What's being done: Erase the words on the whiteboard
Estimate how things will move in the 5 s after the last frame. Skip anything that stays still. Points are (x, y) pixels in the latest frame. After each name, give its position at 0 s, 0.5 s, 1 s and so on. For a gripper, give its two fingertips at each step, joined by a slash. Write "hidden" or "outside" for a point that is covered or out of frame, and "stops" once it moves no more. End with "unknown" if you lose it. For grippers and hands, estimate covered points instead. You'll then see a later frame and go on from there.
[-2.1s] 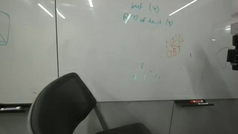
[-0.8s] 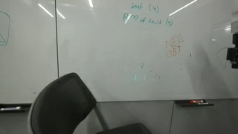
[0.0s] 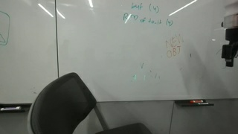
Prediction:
gripper: outside/(231, 66) (231, 62)/(223, 72) (221, 64)/(218, 78) (212, 73)/(214, 91) (203, 89)/(207, 109) (189, 94)/(190, 115) (178, 97)/(177, 117) (178, 97)/(177, 117) (178, 103)/(179, 125) (163, 113)/outside (144, 117)/outside

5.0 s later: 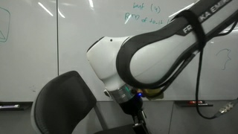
gripper: (144, 117)/outside (140, 121)/outside (142, 123)/outside (145, 126)/outside outside outside stops

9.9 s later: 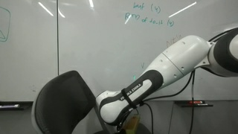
gripper: outside outside outside outside outside outside outside (147, 133)/outside (148, 121)/(147, 127) (147, 111)/(144, 116) (152, 106)/(147, 109)

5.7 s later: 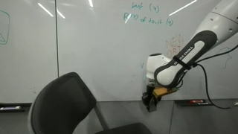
black whiteboard eraser: (151, 103) (151, 95) (151, 87) (150, 79) (145, 73) (139, 71) (139, 70) (139, 69) (140, 74) (143, 77) (145, 78)
gripper: (155, 107)/(149, 109) (148, 106)/(141, 108) (151, 92)/(144, 93) (155, 82)/(147, 83) (150, 77)/(142, 77) (142, 76)/(134, 76) (140, 74)/(132, 73) (142, 74)/(135, 73) (142, 78)/(136, 79) (146, 82)/(140, 83) (150, 83)/(144, 84)

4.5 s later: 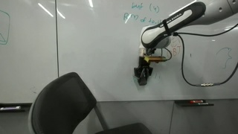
black whiteboard eraser: (143, 77) (145, 78) (146, 78) (147, 79) (146, 80) (149, 82) (152, 82) (154, 79) (157, 76) (164, 73) (169, 72)
gripper: (146, 82)/(140, 82) (150, 83)/(144, 84) (151, 83)/(144, 83) (151, 83)/(144, 82) (150, 84)/(143, 84) (154, 87)/(147, 87) (157, 87)/(150, 86) (159, 83)/(152, 83) (162, 80)/(155, 79) (169, 79)/(162, 78) (177, 75)/(168, 73)

